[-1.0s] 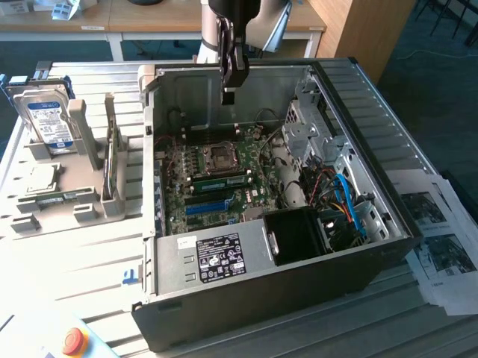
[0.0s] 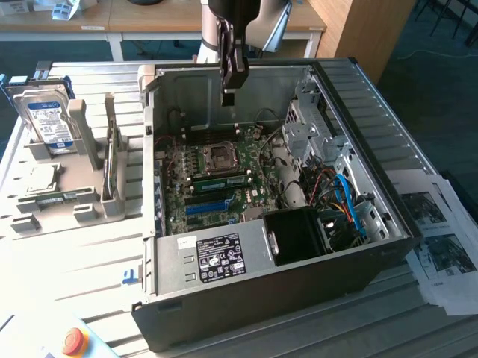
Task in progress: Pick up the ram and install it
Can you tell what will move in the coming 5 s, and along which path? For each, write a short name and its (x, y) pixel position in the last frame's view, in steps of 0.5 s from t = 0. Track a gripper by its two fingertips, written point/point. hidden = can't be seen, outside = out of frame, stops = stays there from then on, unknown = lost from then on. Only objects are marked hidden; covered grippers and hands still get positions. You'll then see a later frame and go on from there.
black robot gripper: (228, 104)/(224, 81) (227, 107)/(224, 83) (227, 109)/(223, 86) (227, 112)/(223, 88) (227, 115)/(223, 91) (226, 117)/(223, 94) (226, 120)/(223, 96) (226, 122)/(223, 99) (226, 124)/(223, 100) stops

